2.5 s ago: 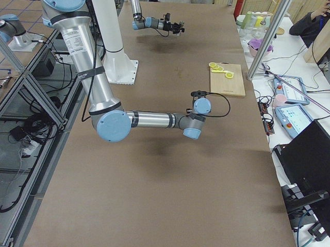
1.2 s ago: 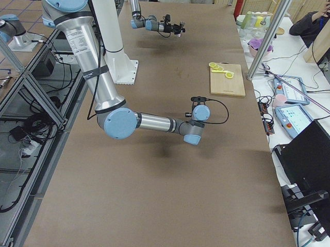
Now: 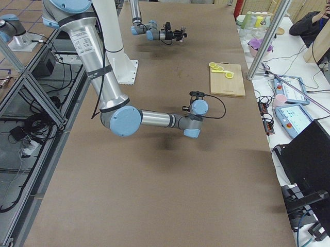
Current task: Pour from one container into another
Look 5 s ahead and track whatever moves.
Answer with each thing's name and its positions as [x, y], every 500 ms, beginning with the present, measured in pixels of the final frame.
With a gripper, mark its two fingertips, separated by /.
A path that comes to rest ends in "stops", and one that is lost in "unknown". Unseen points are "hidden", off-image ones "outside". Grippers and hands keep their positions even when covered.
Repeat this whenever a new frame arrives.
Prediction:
steel jigger: [183, 34] [183, 37] [183, 38] [183, 39] [183, 40] stops
robot's left gripper: [187, 35]/[187, 36] [187, 37]/[188, 38] [187, 38]/[188, 40] [187, 40]/[187, 41] [187, 40]/[188, 41] [187, 41]/[188, 42] [187, 40]/[188, 43] [184, 38]/[186, 44] [178, 34]/[179, 41] [172, 32]/[171, 38] [174, 26]/[174, 32]
robot's right gripper: [189, 110]/[196, 110] [189, 110]/[195, 110] [186, 109]/[197, 110] [186, 108]/[199, 109] [190, 106]/[204, 108] [199, 102]/[212, 106] [215, 104]/[229, 113] [227, 112]/[238, 124] [231, 120]/[240, 135] [224, 108]/[229, 123] [208, 126]/[208, 142]

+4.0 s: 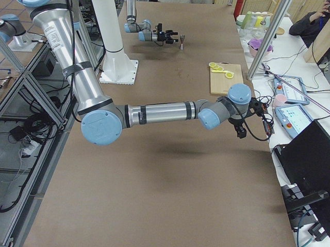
robot's left gripper: [178, 34]/[179, 41] [172, 32]/[171, 38] [174, 26]/[174, 32] [179, 23]/[180, 28] [188, 19]/[185, 24] [193, 16]/[189, 21] [192, 10]/[191, 15] [183, 8]/[185, 12] [179, 2]/[181, 5] outside outside
robot's right gripper: [231, 120]/[240, 135] [224, 108]/[229, 123] [208, 126]/[208, 142] [197, 148]/[193, 165] [195, 153]/[191, 170] [194, 155]/[190, 172] [193, 153]/[188, 170] [191, 153]/[187, 170] [189, 153]/[185, 171] stops

